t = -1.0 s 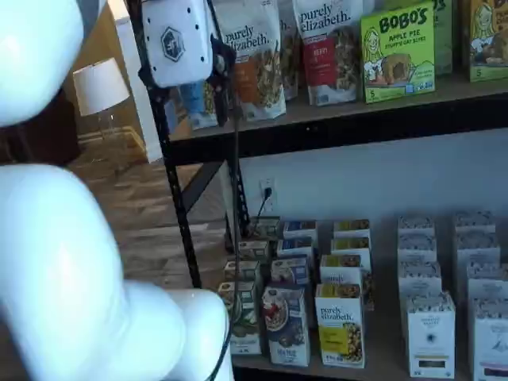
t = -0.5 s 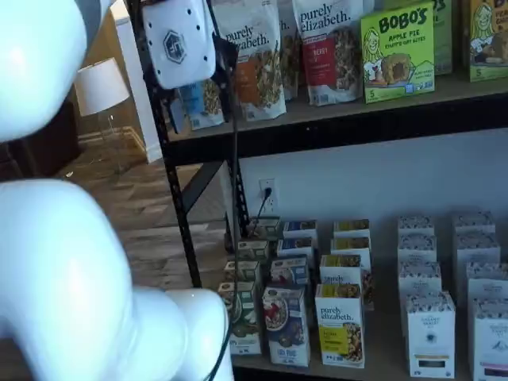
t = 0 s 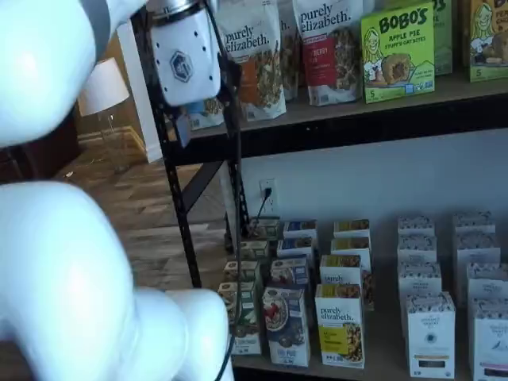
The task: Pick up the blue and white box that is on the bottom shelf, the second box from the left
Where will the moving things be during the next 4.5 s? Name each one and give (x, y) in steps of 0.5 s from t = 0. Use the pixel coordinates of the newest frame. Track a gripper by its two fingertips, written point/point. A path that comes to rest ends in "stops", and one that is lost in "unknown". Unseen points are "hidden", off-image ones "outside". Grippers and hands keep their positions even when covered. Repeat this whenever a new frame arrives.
gripper: (186, 139)/(230, 130) (196, 168)/(238, 162) (207, 194)/(247, 190) (216, 227)/(254, 225) (223, 257)/(259, 256) (230, 270)/(263, 270) (239, 280)/(271, 278) (243, 285)/(273, 284) (249, 293)/(279, 292) (258, 302)/(287, 301)

